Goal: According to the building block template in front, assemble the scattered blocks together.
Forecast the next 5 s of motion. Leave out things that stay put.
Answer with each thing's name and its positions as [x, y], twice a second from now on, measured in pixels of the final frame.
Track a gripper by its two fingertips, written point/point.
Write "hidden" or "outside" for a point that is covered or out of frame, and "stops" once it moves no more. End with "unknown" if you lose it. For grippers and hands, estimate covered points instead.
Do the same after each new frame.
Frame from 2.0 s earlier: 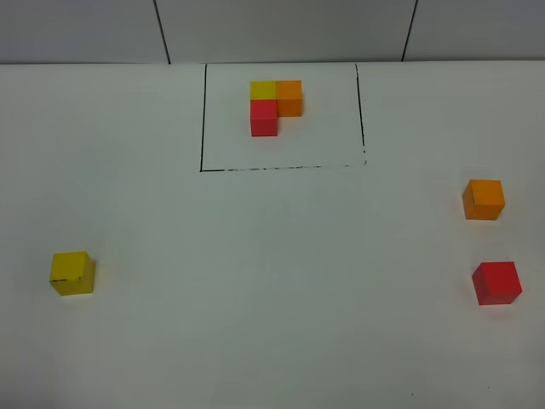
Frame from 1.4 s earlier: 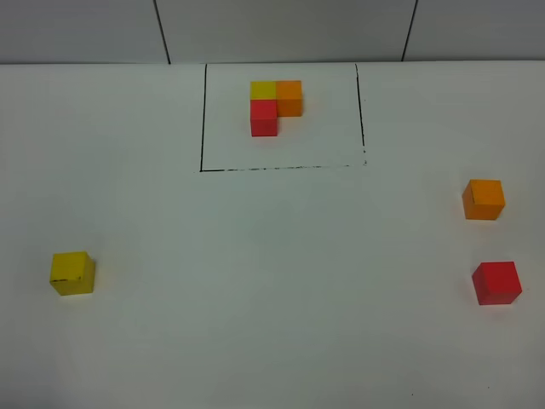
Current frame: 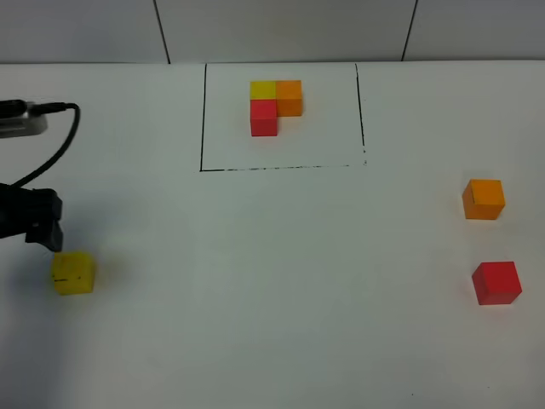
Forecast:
yellow block: [72, 273] [72, 273] [72, 273] [72, 273] [72, 273] [72, 273] [66, 271] [72, 219] [157, 191] [233, 176] [258, 181]
left gripper: [0, 256]/[56, 249] [3, 265]/[75, 258] [10, 276]/[92, 269] [21, 281]/[101, 273] [24, 281]/[101, 275] [27, 288]/[103, 283] [40, 284]/[87, 282] [50, 222]/[87, 233] [146, 189]/[161, 213] [230, 169]/[227, 203] [253, 171]/[248, 205]

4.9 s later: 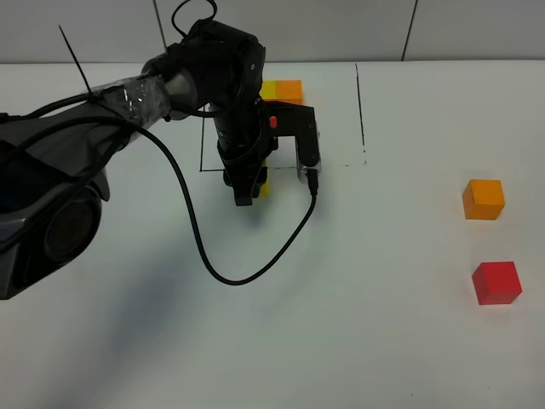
yellow block: [255, 178] [267, 189] stops
left gripper: [250, 170]/[244, 203] [262, 177]/[257, 213] [262, 177]/[256, 214] [264, 171]/[265, 217] [233, 138]/[248, 167] [120, 78]/[146, 96] [21, 75]/[58, 93] outside outside outside outside

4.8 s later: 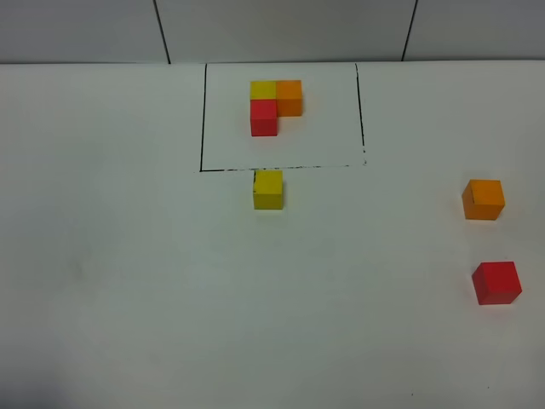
right gripper: outside outside outside outside outside outside [543, 289]/[543, 287] [529, 263]/[543, 261] [514, 258]/[543, 256] [500, 261]/[543, 260] [490, 258]/[543, 255]

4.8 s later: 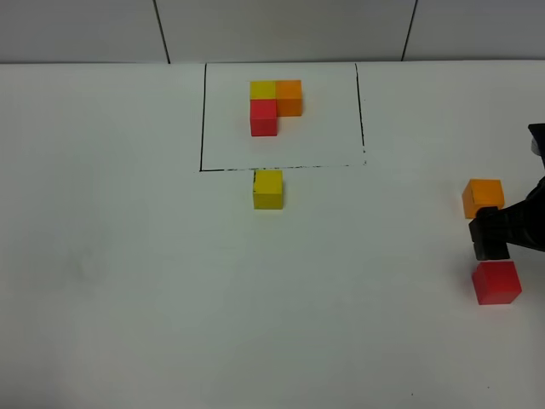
red block: [496, 283] [496, 283] [496, 283] [496, 283] [496, 283] [493, 285] hidden hidden hidden [271, 235] [268, 236]
right gripper: [492, 258]/[543, 256] [486, 257]/[543, 254] [475, 278]/[543, 274] [466, 298]/[543, 293] [468, 306]/[536, 301] [471, 305]/[511, 303] [415, 298]/[467, 297] [360, 292]/[422, 292] [289, 268]/[343, 264] [250, 257]/[292, 251] [249, 258]/[289, 251]

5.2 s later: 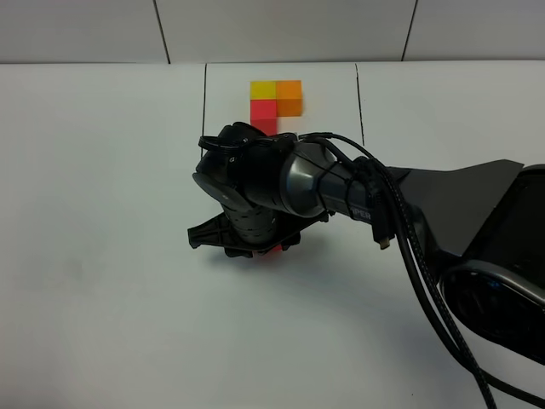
red block: [267, 233] [267, 231] [267, 226] [267, 222] [267, 220] [267, 218] stops
right gripper: [248, 256]/[287, 248] [248, 253]/[286, 246] [249, 251]/[286, 245] [250, 247]/[287, 243] [251, 245]/[288, 241] [250, 242]/[287, 239] [250, 241]/[286, 239] [250, 240]/[286, 239] [246, 240]/[290, 237] [237, 239]/[308, 231] [261, 239]/[358, 225]

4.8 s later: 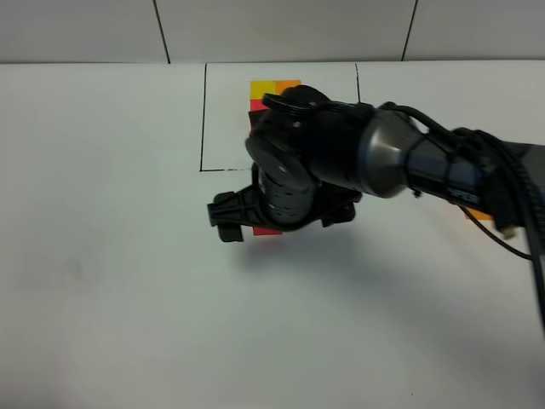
right gripper: [234, 239]/[334, 224] [318, 238]/[409, 227] [402, 237]/[485, 230] [466, 226]/[543, 221] [455, 188]/[538, 181] [452, 193]/[532, 186] [450, 198]/[525, 190] [443, 203]/[515, 195] [442, 208]/[512, 200] stops

